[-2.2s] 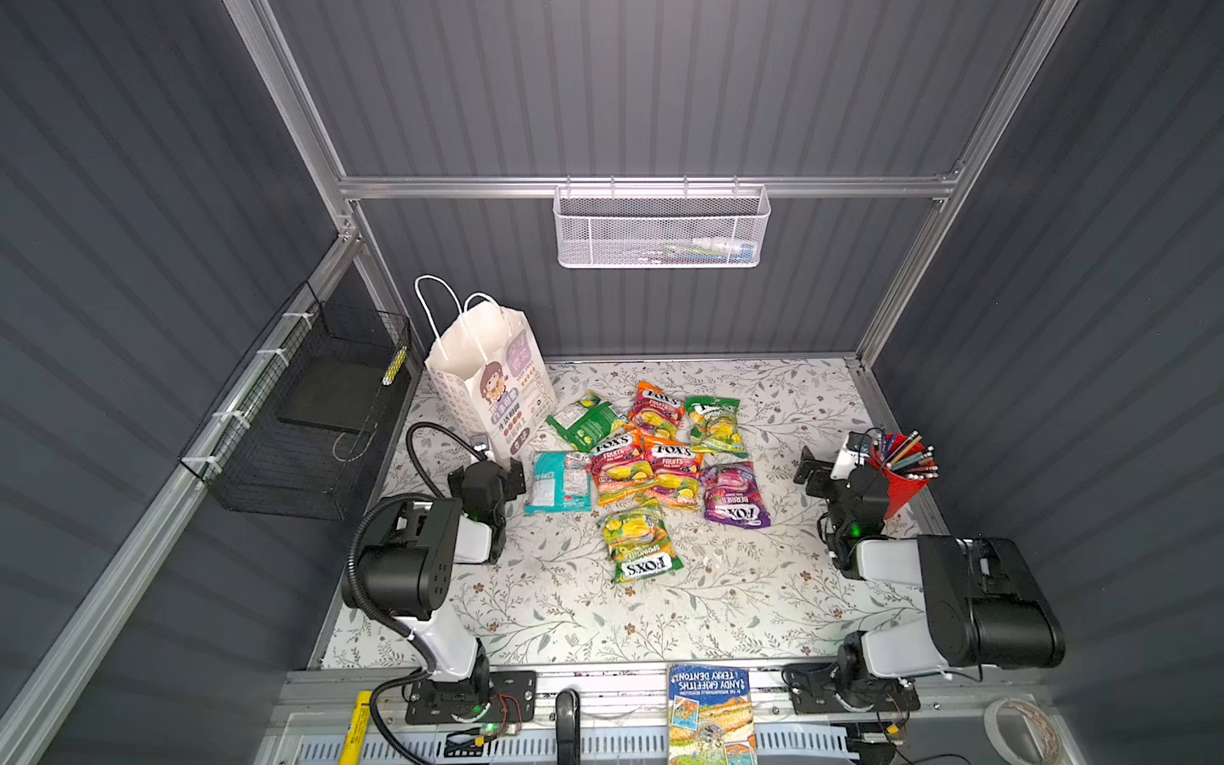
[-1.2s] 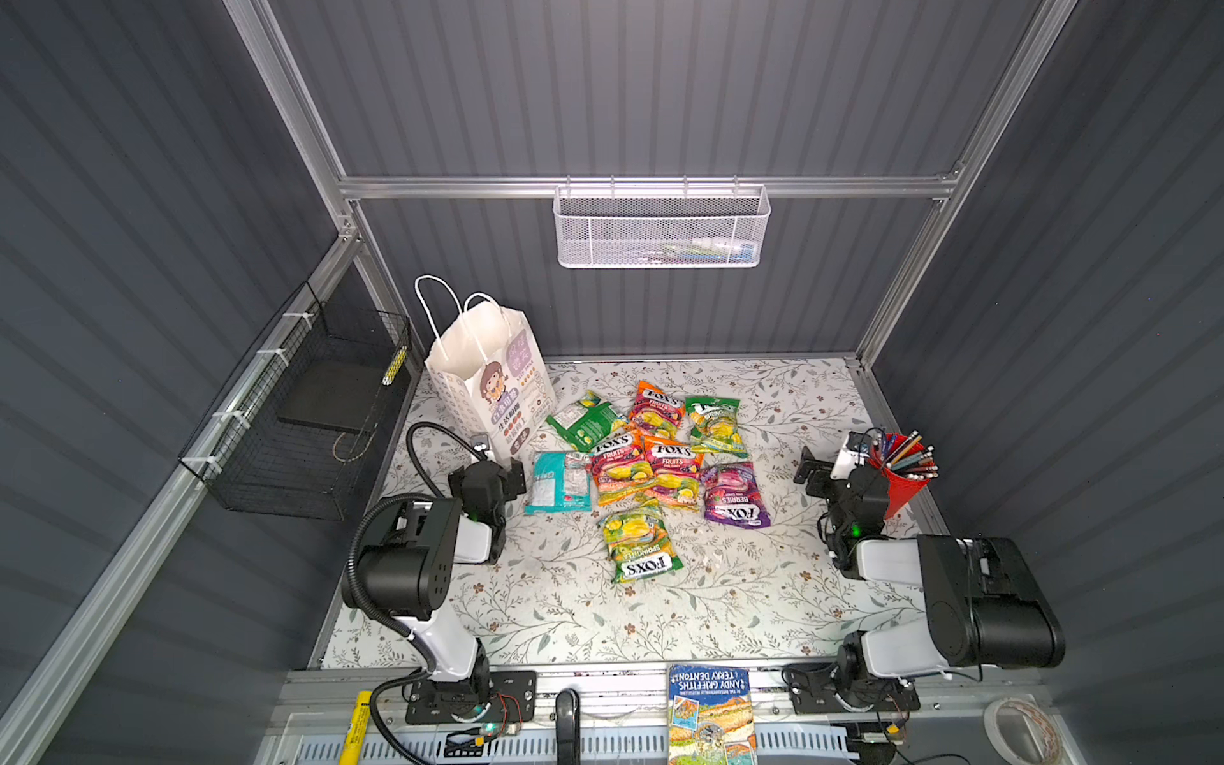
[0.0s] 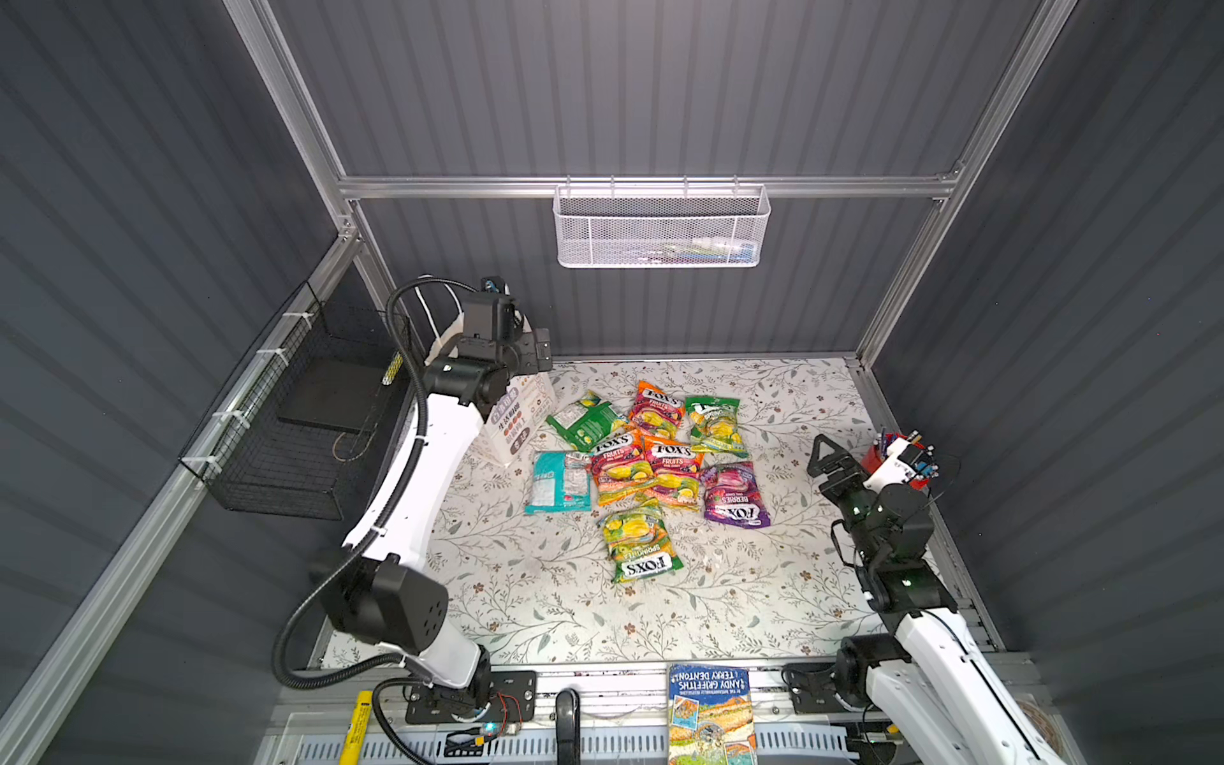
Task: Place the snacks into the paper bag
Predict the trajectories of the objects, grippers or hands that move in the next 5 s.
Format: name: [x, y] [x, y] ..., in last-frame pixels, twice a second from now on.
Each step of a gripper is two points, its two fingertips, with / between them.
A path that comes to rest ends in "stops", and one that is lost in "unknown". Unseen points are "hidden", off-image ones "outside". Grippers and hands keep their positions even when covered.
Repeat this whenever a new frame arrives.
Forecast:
white paper bag: [493, 386] [493, 388] [492, 390] [488, 391] [473, 398] [473, 438] stops
robot's left gripper: [485, 346]/[539, 342] [470, 348]/[524, 354] [465, 350]/[514, 355] [511, 361]/[511, 361] [497, 375]/[498, 375] [513, 418]/[525, 423] [491, 391]/[547, 402] [453, 402]/[521, 399] [405, 455]/[473, 436] [387, 451]/[444, 422] [397, 434]/[428, 416]
robot's right gripper: [819, 437]/[848, 463] [782, 448]/[810, 469] [769, 453]/[796, 472] [767, 452]/[791, 471] [763, 453]/[786, 472] [757, 452]/[781, 471] [753, 448]/[778, 464] [713, 455]/[735, 447] [674, 472]/[693, 451] stops

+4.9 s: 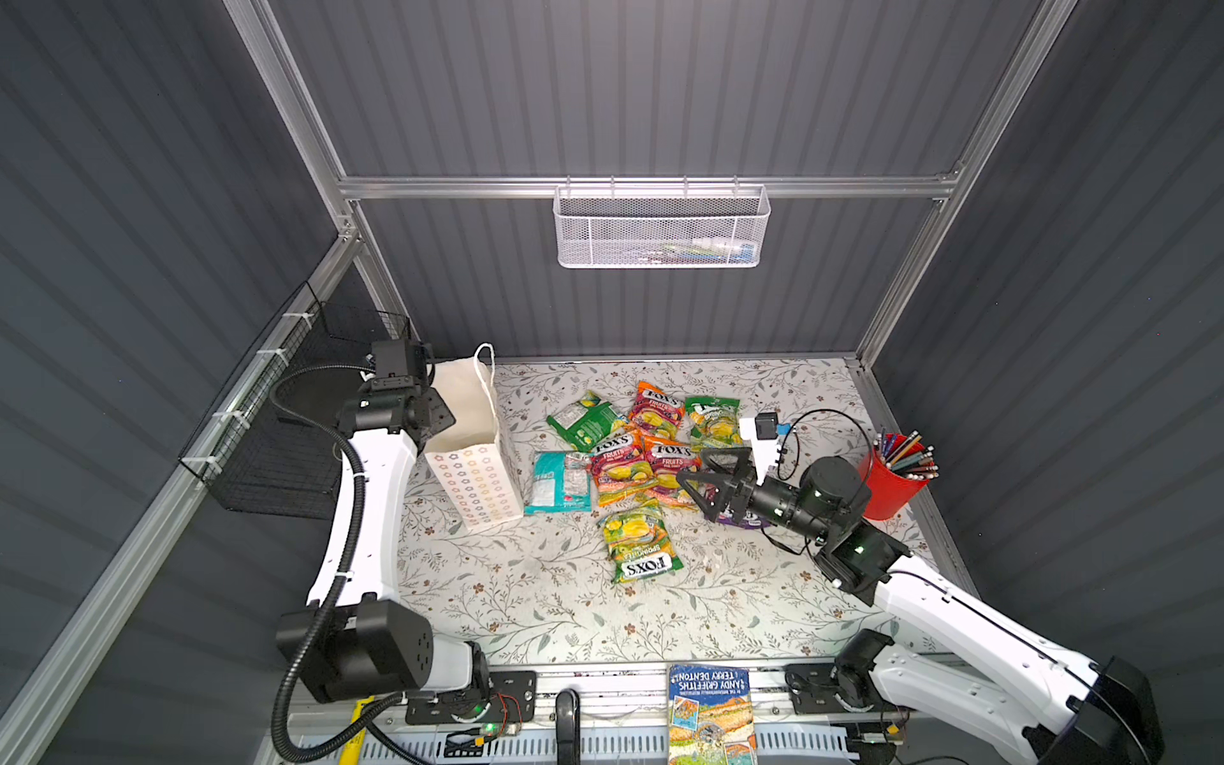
white paper bag: [469, 442] [473, 440] [493, 426] [506, 412] [495, 419] [508, 427] [521, 436] [527, 438] [528, 435] stops
purple Fox's candy packet: [734, 495] [734, 495] [734, 495] [734, 495] [734, 495] [733, 495] [731, 495] [731, 495] [732, 494] [730, 482] [718, 426]
robot's left gripper: [398, 435]/[432, 416] [414, 420]/[421, 416] [459, 399]/[460, 399] [462, 376]/[463, 376] [460, 400]/[461, 400] [486, 411]/[487, 411] [499, 405]/[499, 405] stops
robot's right gripper: [678, 476]/[699, 453] [679, 474]/[701, 452] [686, 468]/[717, 454] [721, 455]/[761, 457] [761, 482]/[801, 505] [759, 501]/[798, 527] [742, 499]/[777, 525] [732, 498]/[750, 510] [735, 505]/[737, 507] [745, 485]/[747, 486] [734, 433]/[735, 433]

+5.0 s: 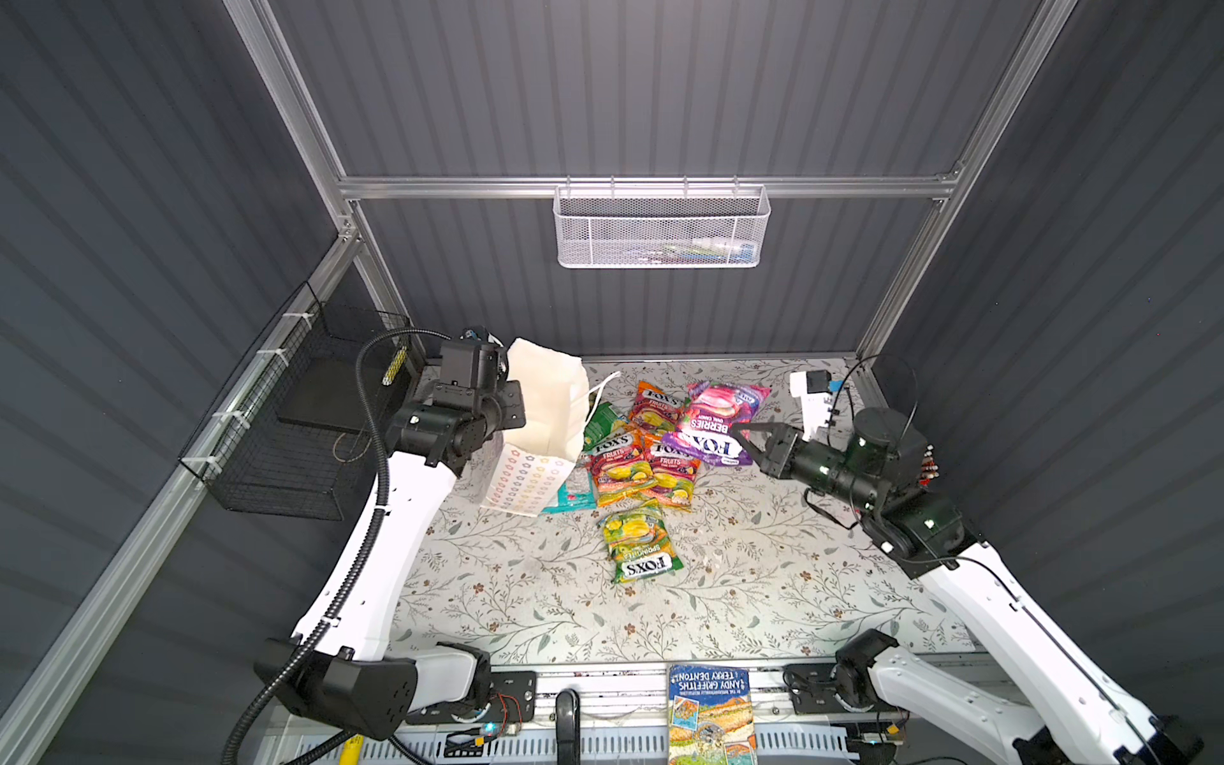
purple Fox's candy packet: [717, 423] [641, 365] [570, 390] [549, 415] [544, 440] [537, 454] stops
robot's right gripper: [732, 427]/[734, 427] [656, 366]/[658, 366] [575, 397]/[577, 397] [542, 416]/[545, 415] [530, 404]/[548, 399] [537, 381]/[573, 366] [635, 460]/[676, 445] [731, 438]/[774, 451] [710, 418]/[750, 430] [705, 428]/[739, 437] [713, 432]/[730, 436]

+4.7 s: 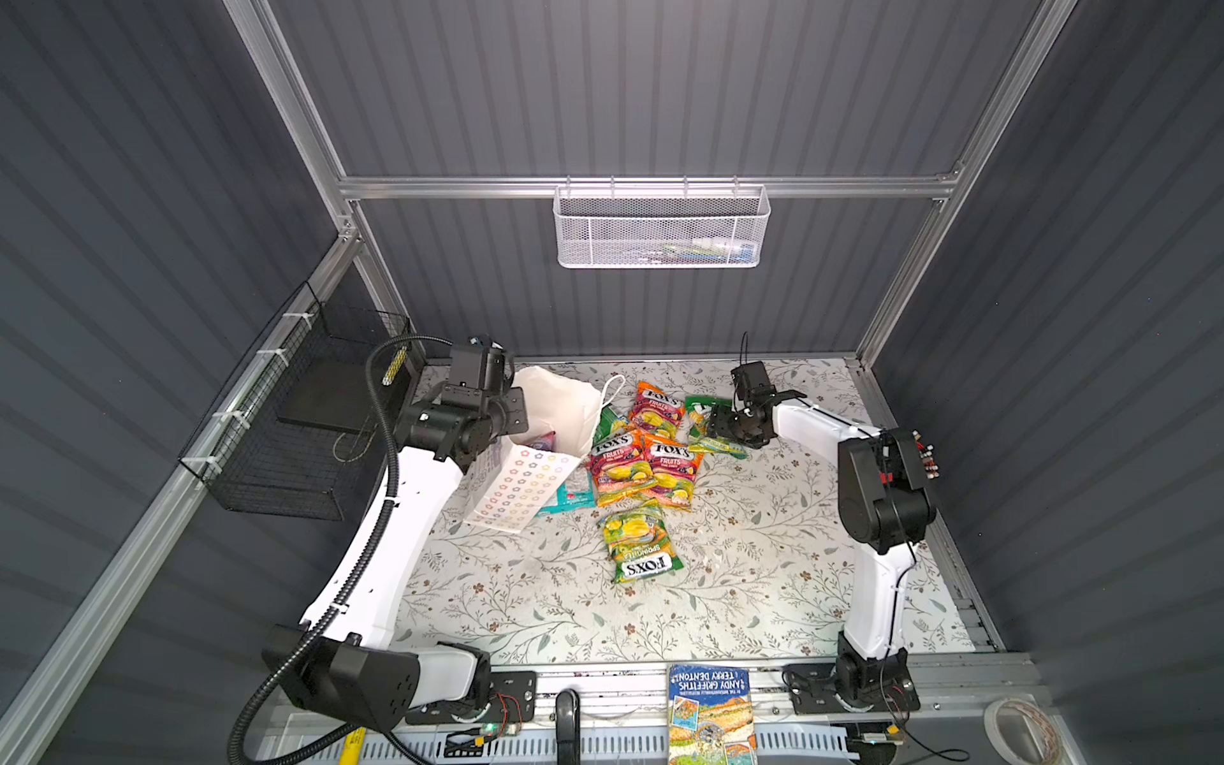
green Fox's candy packet: [713, 426] [716, 428] [718, 425] [709, 411] [677, 390] [613, 390] [561, 405] [549, 413] [551, 432] hidden hidden
robot's right gripper: [707, 430]/[736, 437] [716, 432]/[725, 434] [724, 434]/[725, 435] [720, 418]/[721, 418] [694, 396]/[695, 396] [622, 405]/[624, 404] [571, 400]/[573, 400] [555, 426]/[556, 425] [561, 445]/[562, 445] [541, 459]/[542, 458] [516, 469]/[538, 450]

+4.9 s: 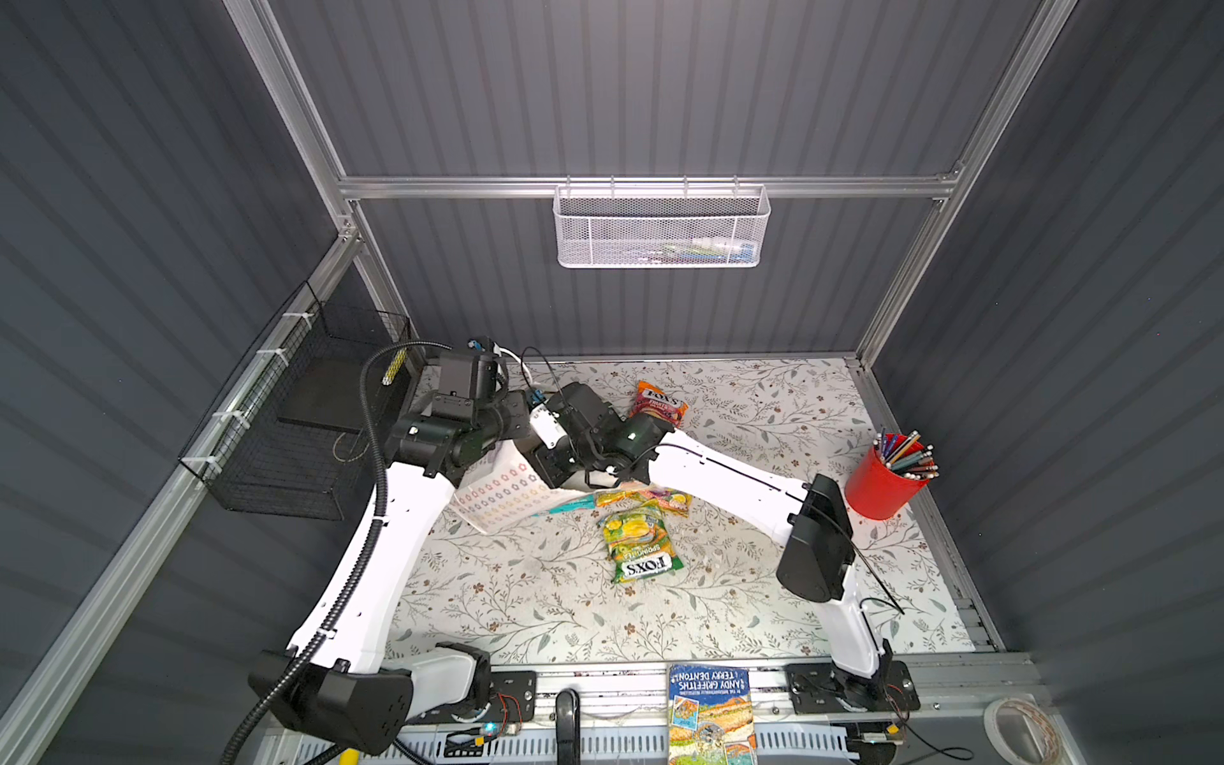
yellow-green Fox's candy packet: [639, 543] [639, 543] [639, 543] [639, 543] [639, 543] [637, 543] [642, 542] [666, 539] [663, 506] [642, 454] [615, 425]
robot's right gripper: [518, 471]/[535, 457] [518, 448]/[556, 416] [621, 430]/[665, 403] [687, 501]/[728, 495] [670, 566]/[701, 561] [658, 565]/[678, 562] [660, 559]/[662, 559] [675, 552]/[676, 552] [699, 510]/[700, 510] [689, 431]/[690, 430] [597, 422]/[598, 421]

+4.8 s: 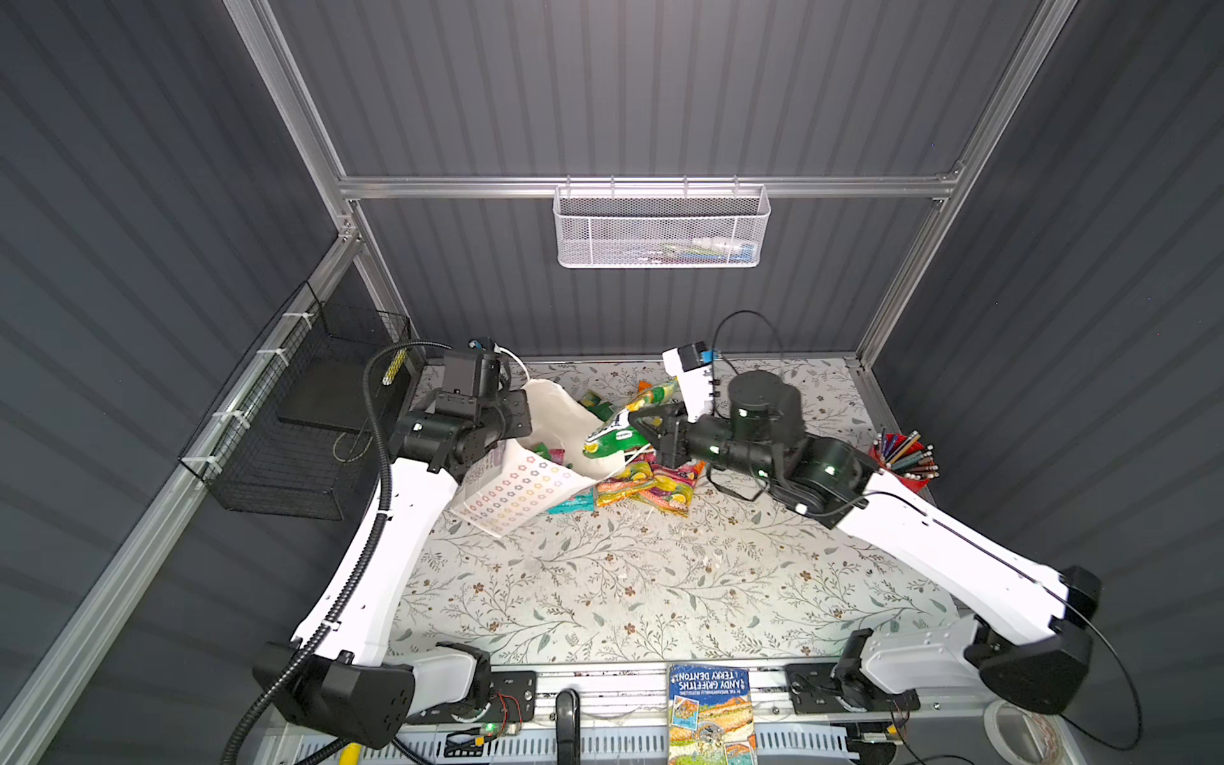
yellow-green Fox's candy packet: [629, 423] [594, 429] [560, 435] [545, 444] [535, 453] stops
orange Fox's candy packet: [669, 476] [669, 476] [669, 476] [669, 476] [669, 476] [669, 476] [669, 476] [668, 475] [666, 475] [671, 469] [684, 456]
robot's right gripper: [628, 417]/[630, 417] [561, 415]/[562, 414] [526, 424]/[528, 424] [509, 439]/[532, 429] [565, 419]/[609, 393] [686, 435]/[730, 436] [695, 454]/[726, 468] [687, 459]/[709, 473] [681, 456]/[694, 465] [686, 452]/[688, 454] [707, 438]/[709, 439]

